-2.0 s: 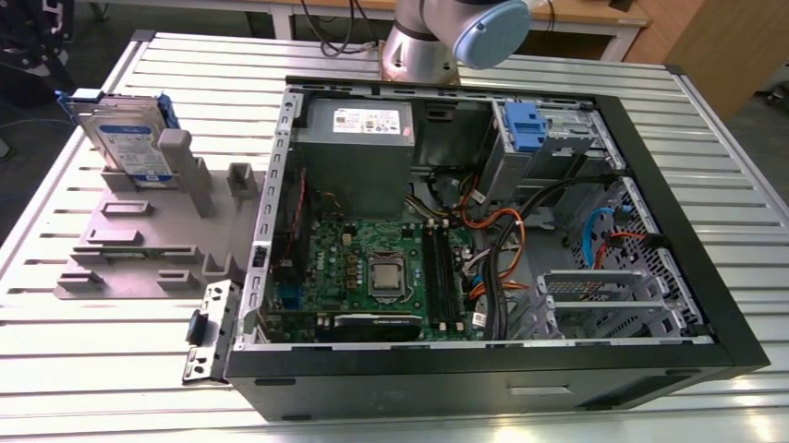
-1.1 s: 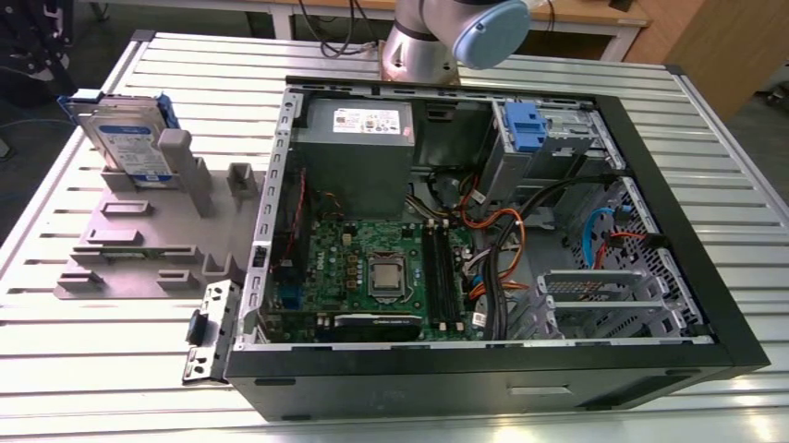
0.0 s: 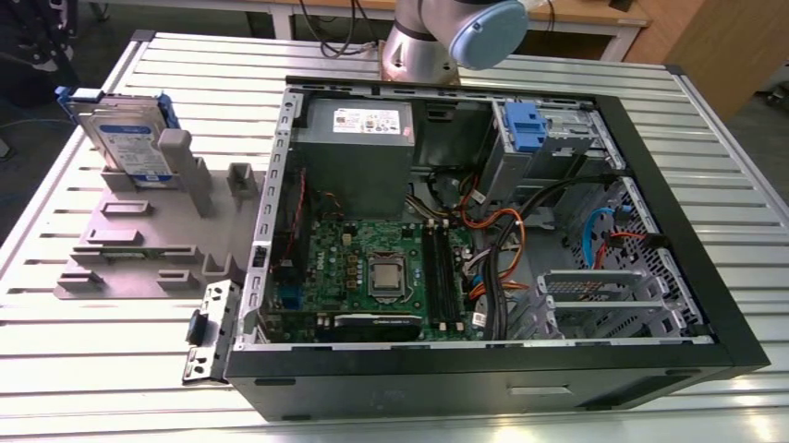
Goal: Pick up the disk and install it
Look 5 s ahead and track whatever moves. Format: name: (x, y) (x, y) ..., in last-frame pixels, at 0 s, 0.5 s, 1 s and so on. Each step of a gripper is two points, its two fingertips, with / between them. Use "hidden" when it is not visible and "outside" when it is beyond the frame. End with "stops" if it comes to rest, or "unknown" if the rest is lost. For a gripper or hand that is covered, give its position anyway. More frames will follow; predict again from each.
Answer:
gripper: (71, 83)/(70, 83) (76, 79)/(66, 89) (81, 76)/(62, 95) stops

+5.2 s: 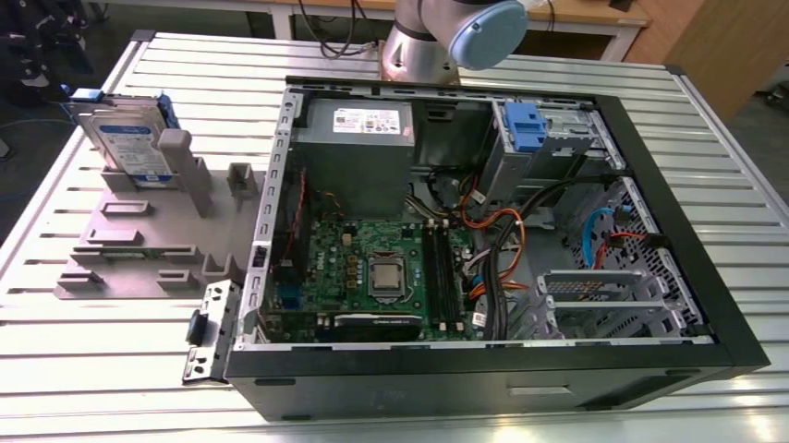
gripper: (85, 73)/(60, 99) (87, 74)/(63, 100) (88, 77)/(67, 104) (91, 84)/(72, 110) (94, 88)/(75, 114) (93, 91)/(78, 113) (95, 94)/(79, 116) (97, 99)/(82, 121) (99, 102)/(84, 124) stops

